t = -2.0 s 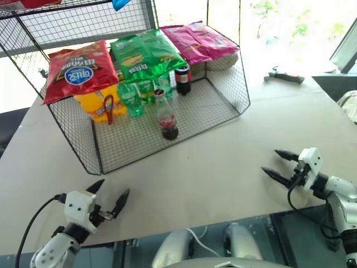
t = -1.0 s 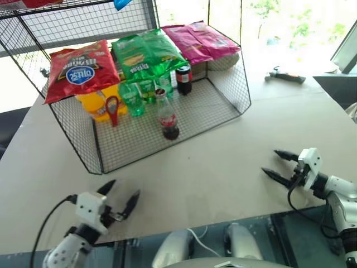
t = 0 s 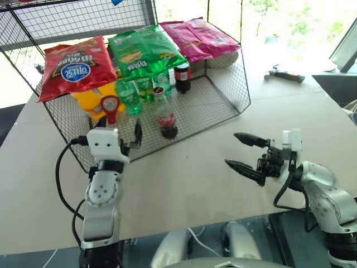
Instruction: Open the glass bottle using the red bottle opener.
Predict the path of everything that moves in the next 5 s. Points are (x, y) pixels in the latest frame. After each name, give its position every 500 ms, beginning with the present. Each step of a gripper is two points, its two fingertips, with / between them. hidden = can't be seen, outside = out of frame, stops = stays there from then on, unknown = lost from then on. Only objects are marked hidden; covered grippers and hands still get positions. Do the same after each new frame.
red bottle opener: (110, 108) (110, 108) (110, 108) (115, 109) (122, 109) (140, 127) (188, 131) (195, 137) (197, 137) (212, 130) (226, 124)
left gripper: (105, 116)/(138, 118) (100, 110)/(129, 112) (96, 106)/(121, 107) (114, 107)/(123, 107) (125, 108)/(129, 107) (146, 125)/(150, 125) (192, 130)/(196, 130) (200, 136)/(204, 137) (202, 137)/(206, 138) (190, 132)/(202, 138) (177, 127)/(197, 138)
right gripper: (233, 134)/(224, 160) (229, 128)/(220, 155) (226, 125)/(218, 153) (227, 125)/(218, 153) (228, 126)/(219, 154) (228, 125)/(217, 148) (205, 149)/(199, 170) (192, 154)/(186, 173) (191, 158)/(189, 162) (206, 147)/(203, 151) (220, 137)/(217, 140)

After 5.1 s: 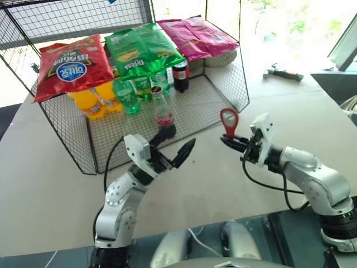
red bottle opener: (229, 122) (234, 112) (234, 111) (237, 108) (243, 103) (244, 100) (244, 99) (243, 100) (242, 100) (239, 101) (223, 108)
glass cola bottle: (163, 114) (164, 114) (163, 114) (168, 120) (176, 133) (180, 141) (180, 144) (180, 146) stops
red metal bottle cap: (156, 89) (157, 89) (156, 89) (161, 94) (171, 107) (176, 117) (177, 120) (177, 126) stops
left gripper: (174, 126)/(196, 138) (149, 109)/(176, 121) (151, 100)/(177, 111) (159, 105)/(184, 112) (169, 119)/(193, 124) (173, 126)/(198, 134) (174, 128)/(199, 137) (175, 126)/(203, 141) (175, 122)/(204, 138) (175, 122)/(202, 136) (174, 126)/(197, 133)
right gripper: (223, 135)/(220, 138) (227, 121)/(224, 125) (227, 120)/(224, 123) (230, 117)/(227, 120) (235, 112)/(232, 115) (236, 109)/(234, 112) (236, 109)/(233, 112) (235, 109)/(232, 113) (235, 109)/(232, 113) (232, 110)/(229, 113) (219, 113)/(217, 117)

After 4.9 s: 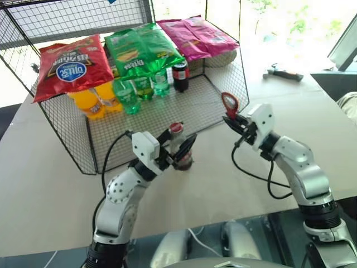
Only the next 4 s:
red bottle opener: (230, 105) (192, 122) (185, 125) (185, 127) (185, 122) (189, 113) (199, 101) (199, 106) (230, 133)
red metal bottle cap: (176, 127) (177, 128) (177, 127) (177, 127) (177, 126) hidden hidden (207, 219) (206, 218)
left gripper: (174, 126)/(197, 133) (175, 126)/(198, 133) (175, 126)/(197, 133) (175, 127)/(197, 134) (174, 126)/(198, 132) (174, 125)/(198, 131) (174, 125)/(197, 131) (172, 132)/(201, 145) (162, 160)/(182, 179)
right gripper: (225, 113)/(222, 116) (195, 115)/(196, 121) (189, 112)/(189, 117) (190, 117)/(189, 123) (190, 105)/(189, 111) (194, 94)/(192, 99) (202, 87)/(201, 92) (203, 95)/(202, 100) (228, 138)/(224, 142)

